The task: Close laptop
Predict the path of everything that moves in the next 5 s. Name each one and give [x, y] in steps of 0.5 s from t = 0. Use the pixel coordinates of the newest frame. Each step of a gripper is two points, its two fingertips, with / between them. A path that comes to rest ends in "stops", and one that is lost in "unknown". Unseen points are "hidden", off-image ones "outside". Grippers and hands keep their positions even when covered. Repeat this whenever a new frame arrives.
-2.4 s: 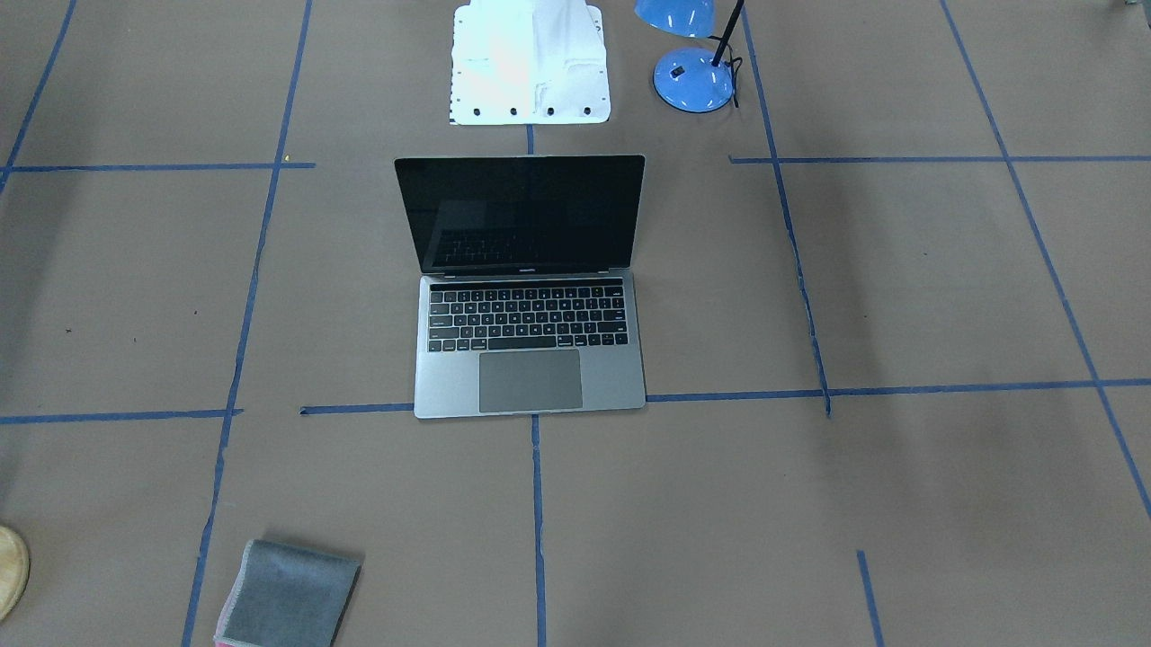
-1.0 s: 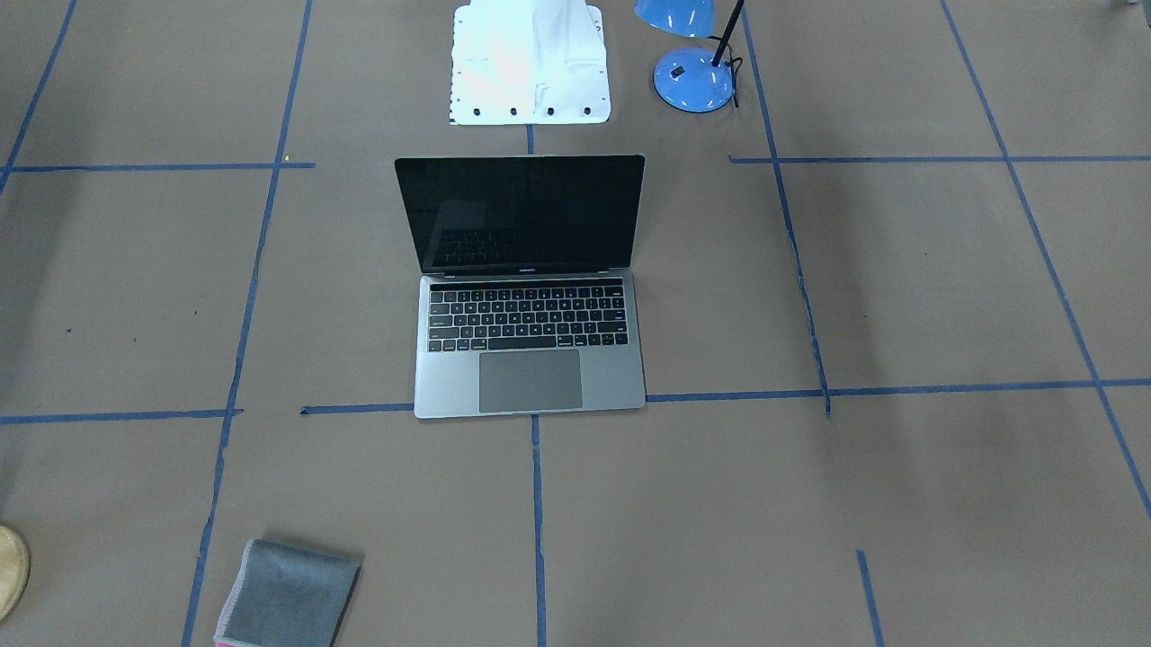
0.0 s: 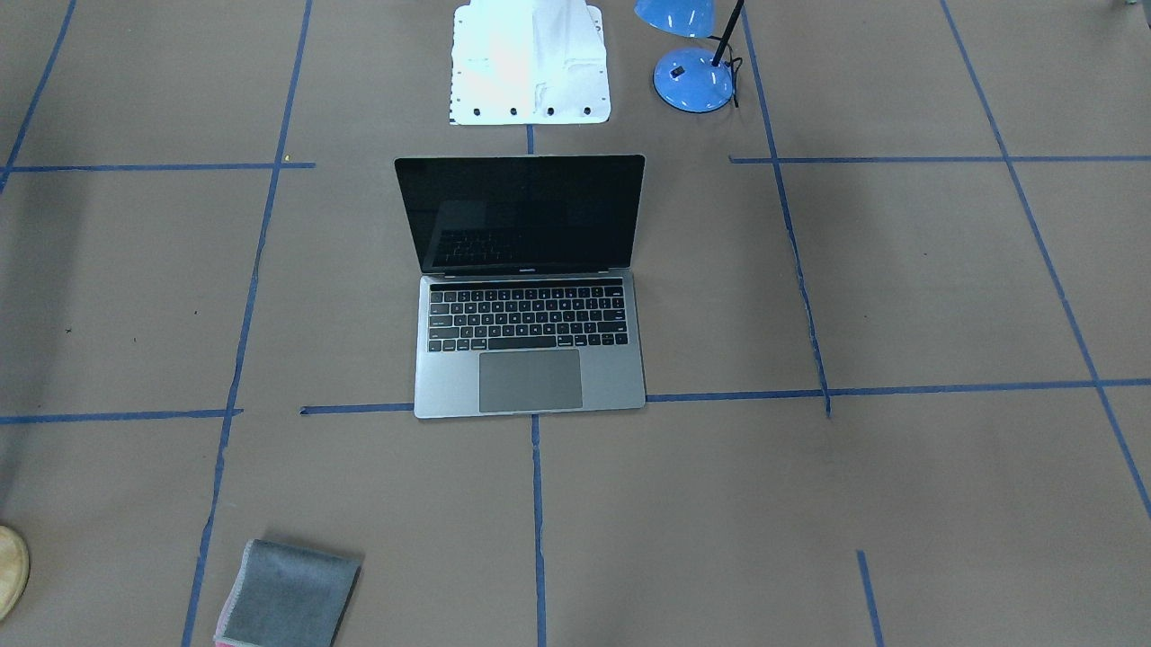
silver laptop: [525, 288] [525, 288] [525, 288] [525, 288] [525, 288] [525, 288] [525, 288] [525, 293] [527, 316] [529, 338] [529, 341]
robot's left gripper: outside [1111, 199]/[1041, 190] [870, 140]/[805, 127] [697, 111]/[643, 102] [612, 90]/[609, 89] [576, 113]/[576, 113] [572, 138]/[572, 138] [577, 164]/[577, 164] [590, 223]/[589, 223] [590, 271]/[589, 271] [590, 310]/[589, 310]
robot's right gripper: outside outside [92, 148]/[26, 166] [322, 136]/[283, 146] [399, 105]/[399, 105] [442, 119]/[442, 119] [454, 148]/[454, 148] [453, 174]/[453, 174] [455, 204]/[455, 204] [457, 269]/[457, 269] [479, 316]/[479, 316]

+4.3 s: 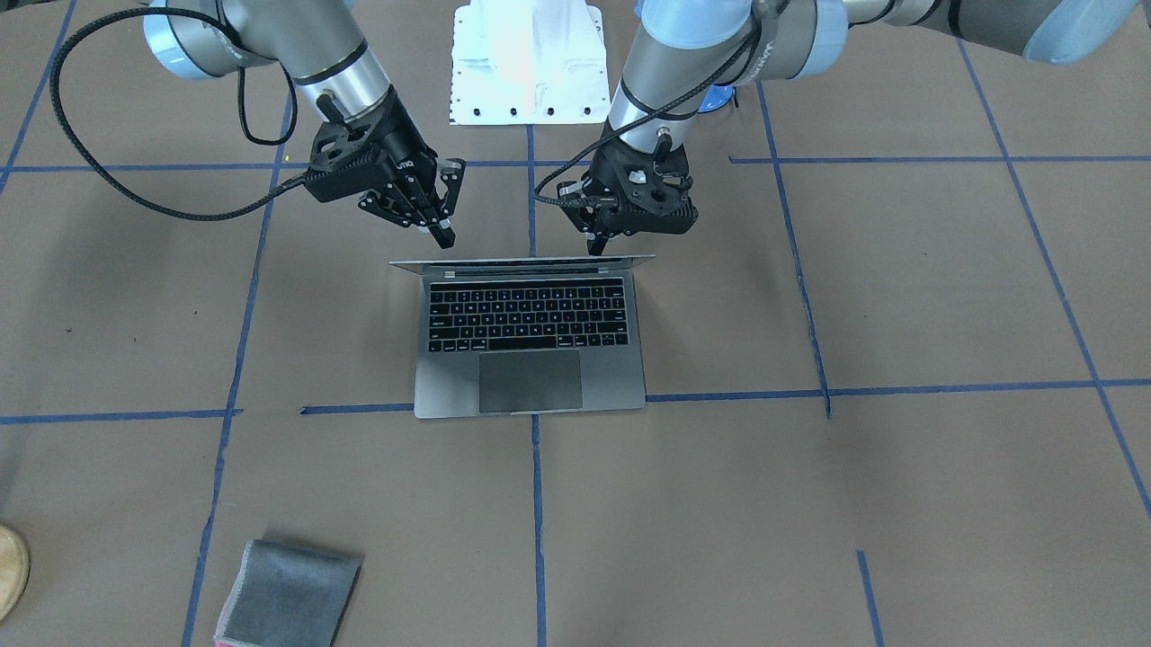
robot's left gripper: [590, 253]/[590, 253] [591, 293]/[590, 293] [588, 329]/[588, 329] [596, 367]/[596, 367] [605, 388]/[605, 388] [615, 393]/[609, 393] [741, 365]/[690, 369] [978, 318]/[902, 311] outside/[1137, 284] outside outside
robot's right gripper: [452, 240]/[452, 240] [466, 298]/[466, 298] [484, 333]/[484, 333] [461, 351]/[461, 351] [430, 359]/[430, 359] [414, 359]/[406, 359] [308, 332]/[242, 338] [83, 289]/outside outside outside outside

